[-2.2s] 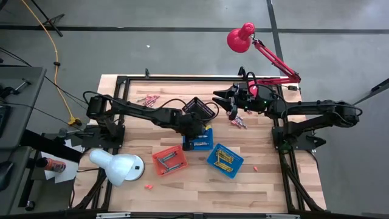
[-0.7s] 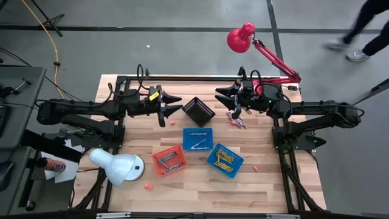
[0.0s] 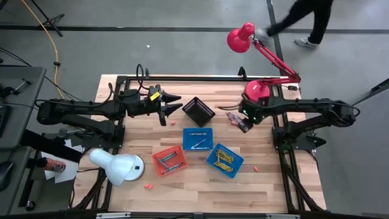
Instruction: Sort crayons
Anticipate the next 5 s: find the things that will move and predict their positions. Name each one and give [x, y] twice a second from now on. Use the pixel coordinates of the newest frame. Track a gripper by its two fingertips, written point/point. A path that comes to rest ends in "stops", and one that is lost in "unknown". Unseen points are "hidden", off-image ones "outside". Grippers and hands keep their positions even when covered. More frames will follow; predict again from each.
grey crayon: [241, 122] [241, 122] [240, 122] [235, 115] [229, 106] [215, 99] [213, 100] [213, 96] [209, 106] [198, 130] [197, 136]
robot's left gripper: [181, 98]/[183, 104] [182, 98]/[183, 104] [181, 98]/[183, 104] [179, 95]/[181, 102] [173, 90]/[175, 96] [173, 91]/[175, 97] [174, 92]/[175, 98] stops
robot's right gripper: [245, 124]/[250, 120] [245, 128]/[249, 125] [244, 128]/[247, 124] [249, 127]/[249, 127] [232, 113]/[232, 113] [214, 104]/[214, 104] [212, 106]/[212, 106] [212, 104]/[212, 104] [207, 111]/[207, 111] [201, 142]/[201, 142] [201, 139]/[201, 139]

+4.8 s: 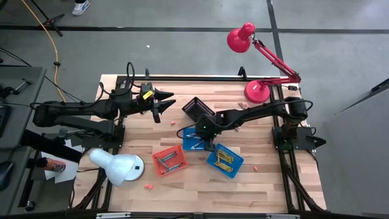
grey crayon: [148, 108] [148, 108] [148, 108] [148, 108] [148, 108] hidden hidden hidden [153, 111] [169, 107] [185, 103]
robot's left gripper: [174, 94]/[176, 100] [174, 94]/[176, 100] [174, 95]/[176, 100] [174, 95]/[176, 101] [165, 91]/[169, 94] [139, 112]/[144, 114] [142, 111]/[146, 114] [142, 114]/[144, 116] [144, 121]/[144, 121] [175, 111]/[175, 111] [187, 108]/[187, 108]
robot's right gripper: [201, 139]/[201, 139] [205, 141]/[205, 139] [215, 129]/[215, 123] [214, 107]/[214, 102] [213, 105]/[214, 101] [213, 106]/[214, 101] [213, 107]/[214, 102] [213, 107]/[214, 102] [213, 107]/[214, 102] [213, 106]/[214, 101] [214, 103]/[214, 98]

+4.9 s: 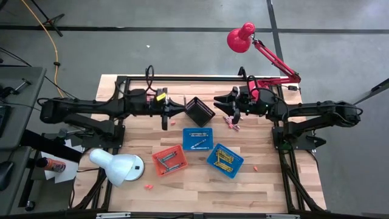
grey crayon: [185, 103] [185, 103] [194, 125] [198, 142] [199, 144] [200, 146] stops
robot's left gripper: [187, 108]/[187, 108] [187, 109]/[187, 109] [187, 130]/[187, 130] [190, 142]/[190, 143] [191, 142]/[191, 144] [184, 116]/[185, 123] [177, 98]/[178, 104] stops

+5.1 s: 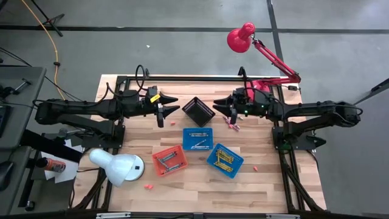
grey crayon: [237, 116] [237, 116] [237, 116] [237, 116] [237, 115] [236, 112] [226, 106] [216, 115] [205, 123] [198, 131] [199, 139]
robot's right gripper: [213, 105]/[214, 101] [217, 106]/[220, 101] [239, 119]/[244, 117] [236, 119]/[240, 116] [237, 119]/[240, 115] [239, 117]/[240, 117] [225, 104]/[225, 104] [209, 106]/[209, 106] [205, 111]/[205, 111] [201, 134]/[201, 134] [198, 137]/[198, 135]

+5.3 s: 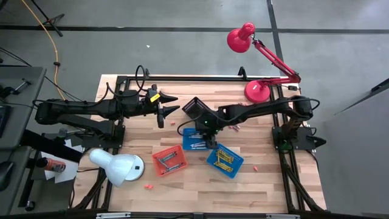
robot's left gripper: [178, 99]/[180, 106] [178, 99]/[180, 106] [178, 99]/[180, 106] [178, 99]/[180, 106] [178, 99]/[180, 106] [178, 99]/[180, 106] [178, 99]/[180, 106] [178, 99]/[180, 106] [171, 83]/[175, 87] [145, 92]/[150, 95] [140, 96]/[144, 99]
robot's right gripper: [201, 139]/[200, 134] [217, 129]/[218, 123] [217, 105]/[218, 100] stops

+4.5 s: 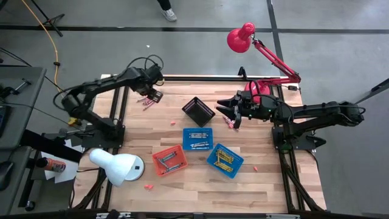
grey crayon: [145, 99] [145, 99] [145, 99] [145, 99] hidden [163, 94] [173, 103] [183, 115] [196, 135] [197, 141] [198, 139]
robot's left gripper: [145, 92]/[150, 95] [140, 96]/[144, 99] [139, 99]/[142, 102] [139, 99]/[139, 99] [152, 84]/[152, 84] [165, 96]/[165, 96] [177, 106]/[177, 106] [185, 117]/[185, 117] [196, 135]/[196, 136] [196, 138]/[196, 139] [194, 132]/[193, 137]

